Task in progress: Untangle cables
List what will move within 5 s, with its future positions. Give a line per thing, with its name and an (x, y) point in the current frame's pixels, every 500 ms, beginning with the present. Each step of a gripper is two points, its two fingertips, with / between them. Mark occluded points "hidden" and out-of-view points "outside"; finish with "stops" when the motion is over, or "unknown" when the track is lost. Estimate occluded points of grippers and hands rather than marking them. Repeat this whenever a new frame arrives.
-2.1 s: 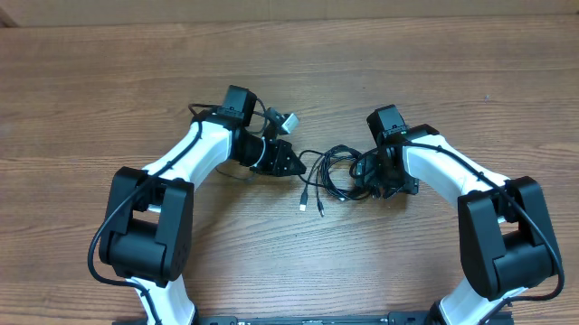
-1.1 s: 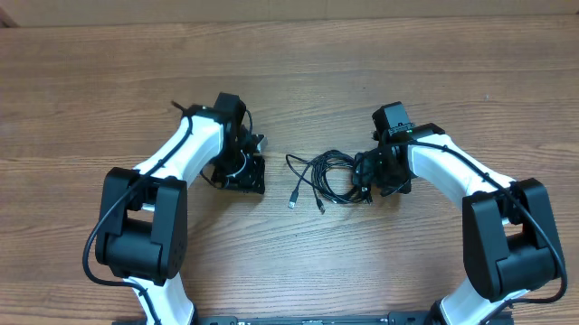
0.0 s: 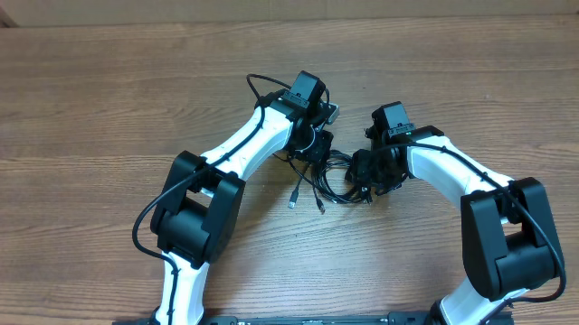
tangled black cables: (331, 177) (330, 178) (329, 179) (333, 174) (338, 168) stops
robot's left gripper: (317, 152)/(328, 156) (319, 157)/(323, 158) (315, 158)/(316, 158) (316, 157)/(316, 157) (322, 137)/(323, 137) (304, 146)/(304, 146) (248, 145)/(249, 146) (269, 128)/(283, 128) (303, 153)/(316, 152) (293, 163)/(309, 162) (301, 154)/(318, 154)
robot's right gripper: (348, 178)/(367, 182) (347, 178)/(367, 182) (344, 174)/(368, 179) (340, 168)/(368, 173) (345, 168)/(375, 173) (354, 174)/(387, 178) (364, 175)/(398, 179) (363, 173)/(397, 178) (362, 173)/(396, 178) (358, 172)/(395, 178) (345, 173)/(381, 176)

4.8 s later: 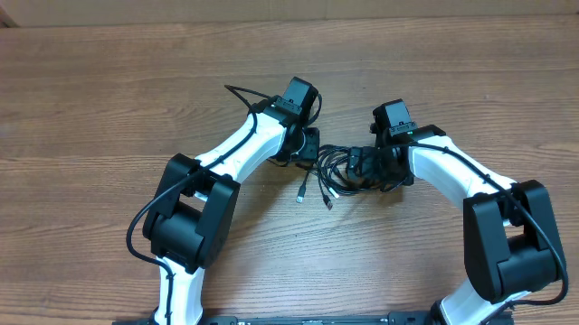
tangled black cables: (340, 169) (339, 169) (338, 169) (337, 169) (312, 169) (287, 169) (270, 169) (286, 171) (303, 172) (316, 174) (295, 154)
robot's left gripper: (297, 153)/(315, 153) (299, 156)/(316, 155) (306, 151)/(324, 150) (308, 157)/(311, 157) (287, 159)/(299, 159) (268, 163)/(283, 163) (181, 167)/(200, 166) (218, 161)/(225, 161) (269, 142)/(270, 142) (296, 142)/(296, 142) (288, 119)/(288, 119)
robot's right gripper: (347, 172)/(384, 176) (344, 173)/(380, 176) (343, 172)/(379, 176) (351, 171)/(389, 173) (357, 169)/(395, 171) (356, 169)/(395, 171) (362, 171)/(401, 174) (362, 181)/(397, 183) (349, 166)/(364, 167) (337, 167)/(359, 168) (355, 165)/(381, 168)

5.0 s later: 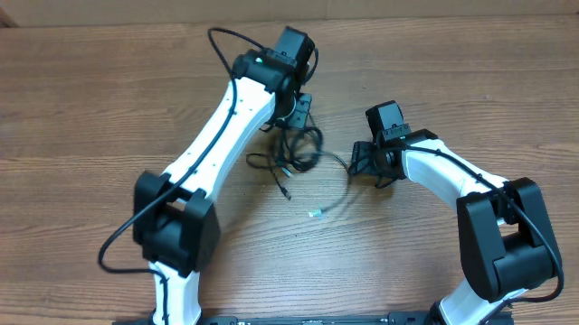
tangled black cables: (295, 154) (285, 152) (280, 151) (279, 150) (279, 150) (279, 150) (279, 149) (279, 148) stops
robot's left gripper: (288, 119)/(288, 119) (281, 117)/(285, 118) (256, 118)/(283, 123) (256, 142)/(279, 143) (262, 159)/(278, 158) (260, 164)/(273, 166) (286, 125)/(301, 128) (318, 154)/(334, 160) (309, 130)/(320, 132) (302, 141)/(314, 142) (303, 142)/(313, 143)
robot's right gripper: (355, 165)/(381, 168) (348, 168)/(377, 170) (342, 170)/(371, 171) (341, 170)/(371, 172) (341, 170)/(371, 172) (344, 176)/(353, 177) (334, 173)/(352, 176) (392, 150)/(411, 171) (416, 144)/(438, 171) stops

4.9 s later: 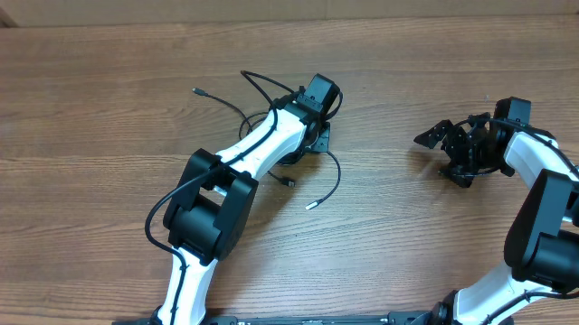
tangled black cables: (280, 144) (278, 142) (294, 115) (298, 105) (289, 125) (280, 144) (280, 150) (287, 148) (289, 147) (293, 143) (303, 126)
robot's left gripper: (303, 141)/(313, 142) (305, 143)/(305, 143) (315, 107)/(315, 107) (307, 90)/(307, 90) (304, 109)/(304, 109) (300, 125)/(300, 125) (312, 126)/(313, 126) (319, 127)/(319, 127) (314, 132)/(315, 132) (318, 125)/(319, 125) (322, 115)/(322, 115)
robot's right gripper: (417, 142)/(439, 169) (417, 142)/(439, 169) (417, 142)/(439, 169) (410, 146)/(425, 175) (382, 153)/(387, 165) (355, 147)/(355, 156) (349, 138)/(351, 158) (351, 138)/(354, 156) (351, 138)/(357, 160) (347, 153)/(347, 153) (331, 154)/(331, 154)

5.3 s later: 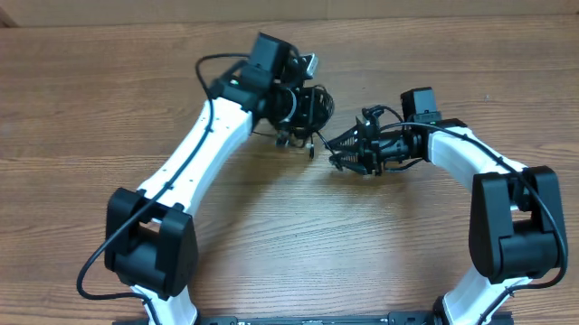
tangled black cables: (309, 116) (310, 121) (319, 132) (320, 134) (321, 136) (321, 138) (319, 134) (316, 132) stops
robot's left gripper: (324, 113)/(324, 113) (317, 124)/(317, 124) (327, 136)/(327, 136) (333, 142)/(333, 142) (310, 129)/(330, 136) (306, 173)/(328, 178) (325, 185)/(356, 193) (318, 208)/(344, 208) (311, 191)/(328, 191) (269, 136)/(288, 133) (262, 146)/(281, 145)
robot's right gripper: (329, 148)/(331, 158) (337, 132)/(334, 145) (333, 125)/(333, 136) (333, 129)/(333, 129) stops

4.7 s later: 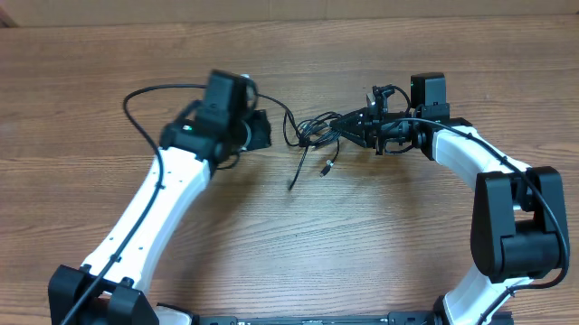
tangled black cables: (312, 132) (312, 132) (312, 132) (312, 132) (312, 131) (312, 131) (313, 130) (315, 128) (316, 129) (318, 126) (324, 128)
robot's left gripper: (249, 131)/(269, 127) (266, 168)/(285, 171) (280, 182)/(297, 190) (293, 191)/(306, 198) (296, 182)/(308, 187) (303, 184)/(304, 185) (295, 127)/(296, 127) (297, 108)/(297, 108) (294, 108)/(294, 108) (301, 128)/(301, 128) (301, 145)/(322, 141)
robot's right gripper: (333, 128)/(333, 128) (333, 128)/(333, 128) (333, 128)/(333, 128) (334, 128)/(334, 128) (334, 128)/(334, 128) (334, 128)/(334, 128) (334, 129)/(334, 129) (334, 129)/(334, 129) (334, 129)/(334, 129) (332, 120)/(332, 120) (332, 115)/(332, 116)

